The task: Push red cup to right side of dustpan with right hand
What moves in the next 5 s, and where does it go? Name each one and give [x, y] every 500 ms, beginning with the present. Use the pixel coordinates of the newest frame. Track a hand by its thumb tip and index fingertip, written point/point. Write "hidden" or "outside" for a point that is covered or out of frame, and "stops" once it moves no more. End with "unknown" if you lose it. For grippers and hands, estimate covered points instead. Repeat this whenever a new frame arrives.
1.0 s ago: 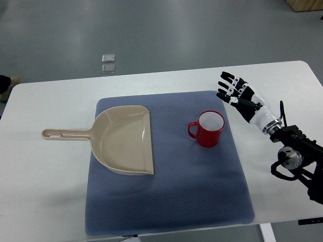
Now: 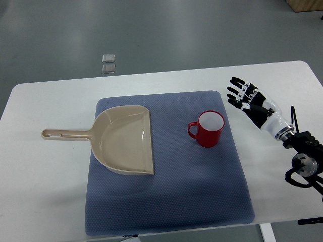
red cup: [208, 129] [208, 129] [208, 129] [206, 130] [200, 134] [190, 136] [181, 140] [172, 143] [168, 145] [165, 147] [169, 144]
right robot hand: [228, 100]/[232, 79] [224, 121]/[225, 95] [216, 125]/[218, 100] [203, 132]/[206, 106] [195, 134]/[198, 108] [185, 134]/[189, 108] [174, 137]/[178, 110] [166, 139]/[169, 111] [161, 141]/[164, 113] [157, 144]/[160, 116] [160, 141]/[163, 112]

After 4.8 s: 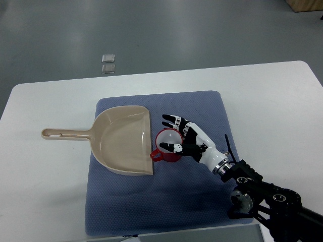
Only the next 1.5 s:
right robot hand: [160, 145]/[163, 116] [160, 135]/[163, 106] [185, 113]/[190, 88] [211, 92]/[217, 69]

